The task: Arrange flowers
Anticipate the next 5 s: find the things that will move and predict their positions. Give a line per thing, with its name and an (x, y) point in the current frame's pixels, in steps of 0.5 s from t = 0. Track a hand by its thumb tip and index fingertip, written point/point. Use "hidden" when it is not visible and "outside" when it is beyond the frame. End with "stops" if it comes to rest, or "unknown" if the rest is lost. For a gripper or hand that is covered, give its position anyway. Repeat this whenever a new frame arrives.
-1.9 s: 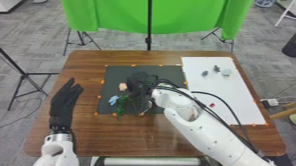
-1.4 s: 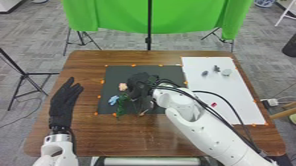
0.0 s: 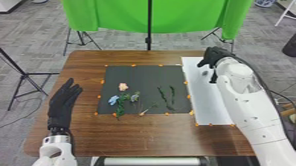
round blue flower head: (205, 73) (205, 73) hidden hidden hidden hidden hidden (150, 98) stops
right hand: (198, 66)/(205, 60) (203, 75)/(209, 71) (200, 77)/(203, 74) (180, 72)/(181, 69) (157, 83)/(158, 81) (150, 91)/(153, 87) (149, 87)/(154, 82) (157, 82)/(165, 76) (203, 72)/(213, 67) (221, 75)/(230, 70) (222, 78)/(226, 73)

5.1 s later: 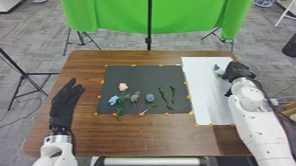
pale mint flower head: (219, 73) (219, 73) (219, 74) hidden (171, 71) (166, 85) (166, 86) stops
dark gray-green succulent: (216, 68) (216, 68) (216, 68) (216, 68) (216, 68) (216, 68) (216, 68) hidden (216, 68) (210, 68) (204, 69)
right hand: (222, 78)/(226, 74) (217, 76)/(223, 72) (214, 75)/(219, 71) (203, 73)/(204, 69) (169, 75)/(170, 71) (165, 87)/(167, 82) (165, 88)/(166, 81) (176, 68)/(181, 59) (211, 61)/(219, 57) (207, 66)/(213, 62) (203, 70)/(206, 66)

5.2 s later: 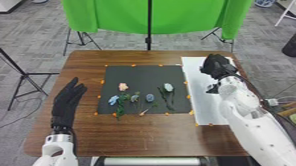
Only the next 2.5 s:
dark gray-green succulent: (202, 69) hidden hidden hidden (179, 97) (179, 97)
right hand: (201, 71)/(203, 68) (191, 85)/(192, 82) (182, 95)/(184, 91) (176, 98)/(181, 94) (176, 94)/(182, 89) (206, 64)/(209, 54)

